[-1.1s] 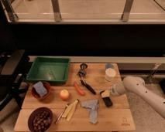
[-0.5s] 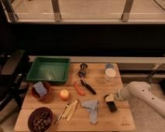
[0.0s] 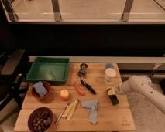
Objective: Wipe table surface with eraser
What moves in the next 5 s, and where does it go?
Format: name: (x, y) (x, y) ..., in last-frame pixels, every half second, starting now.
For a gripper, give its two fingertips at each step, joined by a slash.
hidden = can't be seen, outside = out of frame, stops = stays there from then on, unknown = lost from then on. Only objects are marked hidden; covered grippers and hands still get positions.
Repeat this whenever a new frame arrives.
black eraser: (113, 97) (105, 94) (105, 95) (107, 96) (113, 99) (116, 103) (112, 100) (111, 102) (115, 109) (113, 103) (111, 98)
robot's right gripper: (113, 93)/(113, 93) (105, 91)/(106, 91) (105, 91)/(106, 91) (105, 92)/(106, 91) (114, 95)/(114, 95) (117, 100)/(118, 100) (114, 93)/(115, 93) (109, 97)/(110, 97) (114, 104)/(115, 104) (116, 97)/(117, 97) (111, 95)/(111, 95)

